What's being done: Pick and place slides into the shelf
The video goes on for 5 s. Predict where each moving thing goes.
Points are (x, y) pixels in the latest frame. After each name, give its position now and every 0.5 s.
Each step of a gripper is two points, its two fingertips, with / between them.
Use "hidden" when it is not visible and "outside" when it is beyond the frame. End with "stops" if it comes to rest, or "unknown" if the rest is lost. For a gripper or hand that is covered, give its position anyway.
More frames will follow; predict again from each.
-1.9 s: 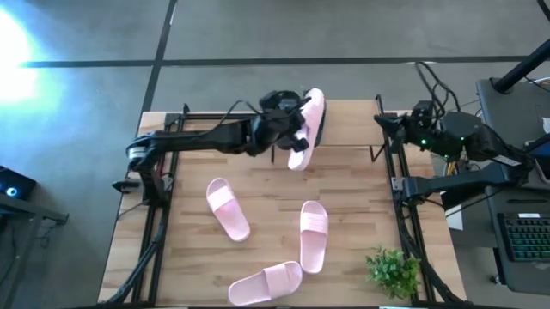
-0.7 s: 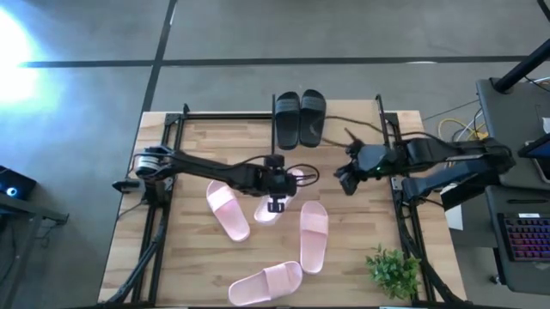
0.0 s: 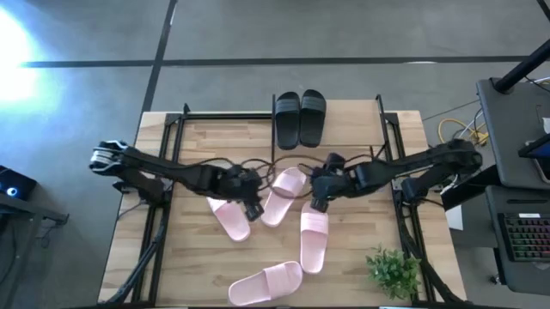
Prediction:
pink slide sandal: (284, 197) (284, 197) (283, 197) (285, 197) (286, 192) (287, 186) (287, 179) (288, 175) stops
robot's left gripper: (259, 191)/(262, 198) (241, 198)/(245, 202) (240, 198)/(244, 203) (240, 198)/(244, 203) (240, 198)/(244, 203) (240, 198)/(244, 203) (240, 198)/(244, 203) (240, 198)/(244, 203) (239, 201)/(243, 206) (223, 219)/(226, 225) (217, 208)/(221, 214)
robot's right gripper: (310, 187)/(315, 176) (297, 195)/(301, 185) (286, 198)/(290, 188) (287, 191)/(291, 182) (291, 177)/(291, 176) (289, 162)/(290, 162) (292, 157)/(293, 155) (289, 163)/(292, 156) (291, 163)/(294, 156) (291, 173)/(294, 165) (292, 174)/(295, 166)

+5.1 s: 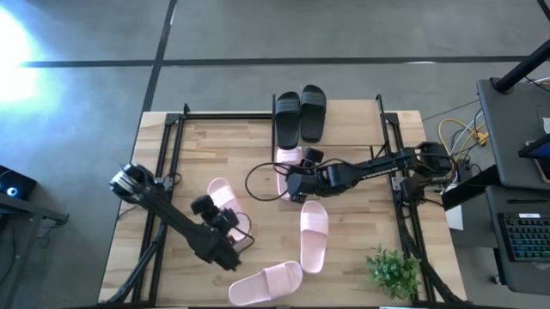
pink slide sandal: (314, 236) (314, 236) (314, 236) (314, 236) (314, 236) (314, 236) (314, 236) (314, 236) (316, 224) (315, 191) (312, 176)
robot's left gripper: (220, 210)/(223, 216) (216, 204)/(221, 209) (218, 196)/(220, 198) (229, 195)/(229, 195) (230, 198)/(230, 198) (216, 209)/(217, 214) (200, 208)/(203, 216) (193, 200)/(196, 208) stops
robot's right gripper: (293, 174)/(296, 166) (294, 173)/(296, 166) (298, 170)/(300, 164) (316, 151)/(318, 147) (344, 196)/(345, 190) (340, 226)/(339, 214) (324, 235)/(325, 220) (312, 238)/(315, 224) (313, 210)/(315, 204) (315, 175)/(315, 174) (314, 156)/(315, 155)

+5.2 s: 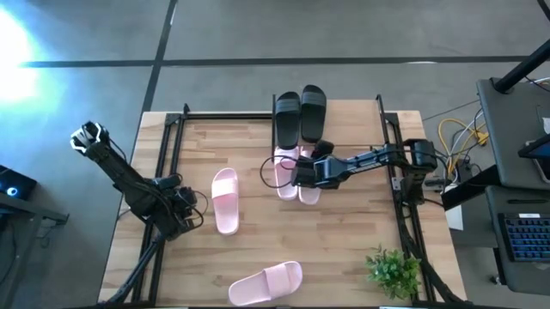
pink slide sandal: (225, 201) (225, 201) (225, 201) (225, 201) (225, 201) (230, 200) (238, 197) (261, 198) (295, 200) (329, 201) (333, 201)
robot's left gripper: (193, 200)/(196, 207) (193, 201)/(196, 208) (194, 201)/(196, 208) (198, 205)/(200, 212) (213, 202)/(216, 209) (225, 185)/(227, 192) (237, 186)/(237, 186) (262, 182)/(262, 182) (315, 178)/(315, 178) (337, 184)/(337, 184) (335, 184)/(338, 194)
robot's right gripper: (311, 158)/(313, 154) (315, 159)/(318, 151) (312, 165)/(316, 153) (316, 179)/(321, 167) (327, 202)/(335, 189) (337, 204)/(345, 192) (345, 203)/(354, 193) (349, 186)/(358, 178) (360, 171)/(369, 167) (369, 164)/(377, 160) (367, 171)/(376, 166)

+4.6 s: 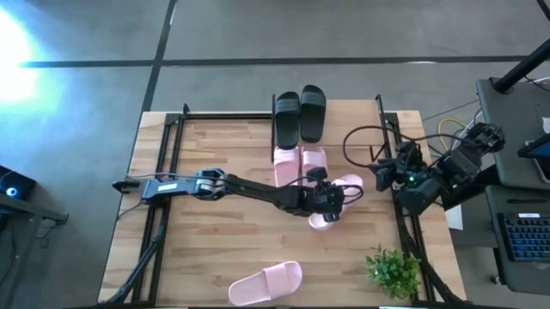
pink slide sandal: (266, 283) (266, 283) (266, 283) (266, 283) (266, 283) (276, 272) (296, 250) (310, 236) (319, 223) (321, 219) (323, 213)
robot's left gripper: (336, 184)/(336, 186) (333, 184)/(337, 196) (285, 211)/(286, 225) (256, 259)/(265, 263) (263, 282)/(272, 284) (290, 283)/(293, 284) (308, 260)/(308, 260) (322, 237)/(322, 237) (328, 231)/(328, 231) (333, 218)/(333, 218) (330, 223)/(331, 223)
robot's right gripper: (369, 165)/(377, 161) (368, 174)/(377, 168) (362, 201)/(369, 195) (359, 212)/(367, 206) (357, 215)/(364, 208) (357, 217)/(365, 210) (361, 232)/(366, 223) (345, 237)/(349, 228) (340, 229)/(344, 220) (334, 227)/(339, 219) (342, 218)/(342, 218)

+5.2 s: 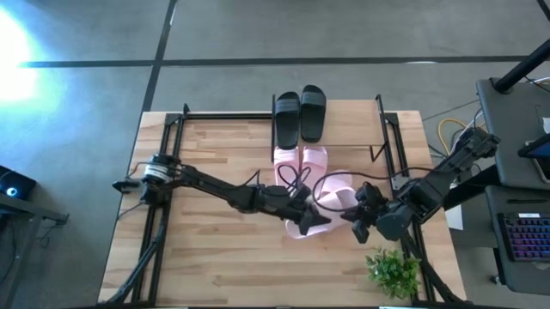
pink slide sandal: (323, 212) (342, 204) (369, 216) (376, 210) (376, 208) (375, 208) (373, 208) (374, 207) stops
robot's left gripper: (330, 221)/(330, 222) (296, 226)/(299, 230) (265, 241)/(270, 248) stops
robot's right gripper: (343, 217)/(343, 216) (356, 209)/(356, 209) (383, 215)/(383, 215) (387, 213)/(387, 213) (388, 217)/(388, 217) (376, 208)/(377, 206) (376, 211)/(379, 200) (376, 199)/(381, 186) (380, 203)/(387, 192) (370, 205)/(377, 199) (382, 212)/(387, 207)

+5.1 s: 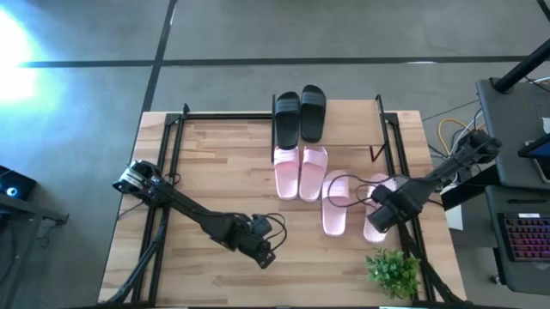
pink slide sandal: (378, 208) (375, 207) (375, 207) (373, 202) (372, 196) (370, 193) (366, 194) (362, 194) (363, 187) stops
robot's right gripper: (389, 213)/(393, 208) (380, 215)/(384, 210) (380, 210)/(382, 208) (374, 200)/(376, 198) (355, 188)/(357, 186) (376, 191)/(378, 189) (383, 181)/(384, 178) (363, 185)/(363, 182) (365, 177)/(366, 174) (361, 202)/(363, 200) (348, 234)/(349, 232)

